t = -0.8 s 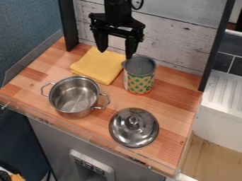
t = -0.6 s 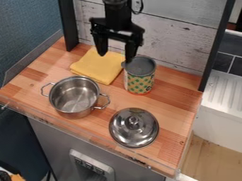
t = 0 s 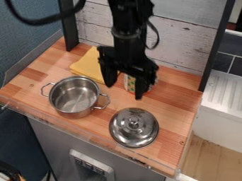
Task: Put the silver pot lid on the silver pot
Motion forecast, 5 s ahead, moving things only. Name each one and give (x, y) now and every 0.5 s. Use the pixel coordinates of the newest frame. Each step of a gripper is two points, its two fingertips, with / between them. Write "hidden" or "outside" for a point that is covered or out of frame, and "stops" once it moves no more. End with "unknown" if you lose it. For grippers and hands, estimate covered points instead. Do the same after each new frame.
silver pot lid: (134, 127) (134, 127) (139, 126) (142, 132) (130, 105) (94, 99) (73, 94) (73, 90) stops
black robot gripper: (109, 87)/(138, 99) (124, 118)/(149, 128) (134, 124)/(148, 129) (136, 128)/(146, 132) (123, 103)/(134, 108) (87, 97)/(97, 100) (67, 92)/(75, 94) (68, 88)/(78, 90) (62, 78)/(82, 82) (56, 68)/(85, 75) (56, 68)/(85, 75)

